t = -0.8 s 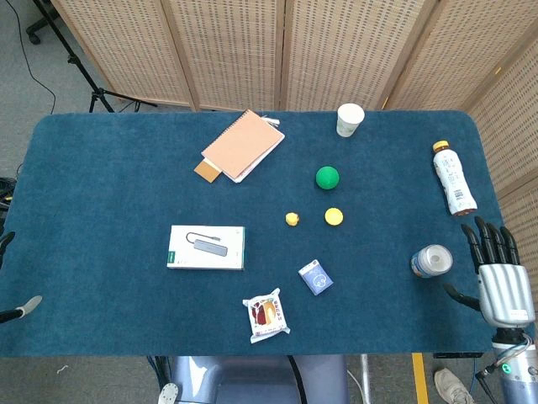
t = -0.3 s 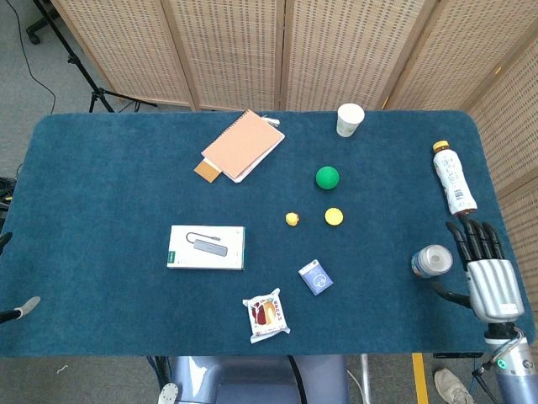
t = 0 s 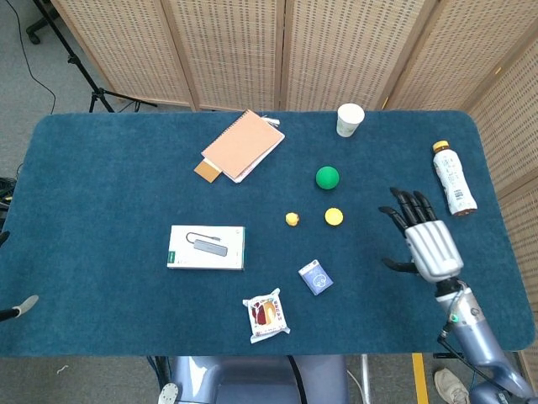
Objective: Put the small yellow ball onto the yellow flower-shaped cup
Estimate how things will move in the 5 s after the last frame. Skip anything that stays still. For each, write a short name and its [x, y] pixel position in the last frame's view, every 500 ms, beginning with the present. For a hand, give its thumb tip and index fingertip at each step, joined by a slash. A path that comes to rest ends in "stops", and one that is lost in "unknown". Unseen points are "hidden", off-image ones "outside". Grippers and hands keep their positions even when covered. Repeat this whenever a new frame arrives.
small yellow ball: [292, 219] [292, 219] [292, 219] [292, 219] [292, 221] [291, 218] [306, 213] [333, 210] [335, 213] stops
right robot hand: [383, 261]/[379, 209] [325, 238]/[317, 204] [303, 231]/[297, 204] [297, 228]/[292, 209] [293, 227]/[291, 213] [292, 225]/[289, 210] [307, 221]/[306, 205] [334, 218]/[335, 202] [336, 221]/[337, 205] stops

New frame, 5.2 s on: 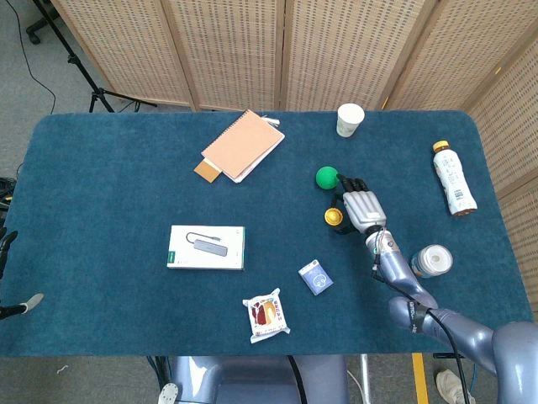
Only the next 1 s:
right robot hand: [334, 229]/[332, 206] [340, 227]/[338, 197] [406, 250]/[413, 189]

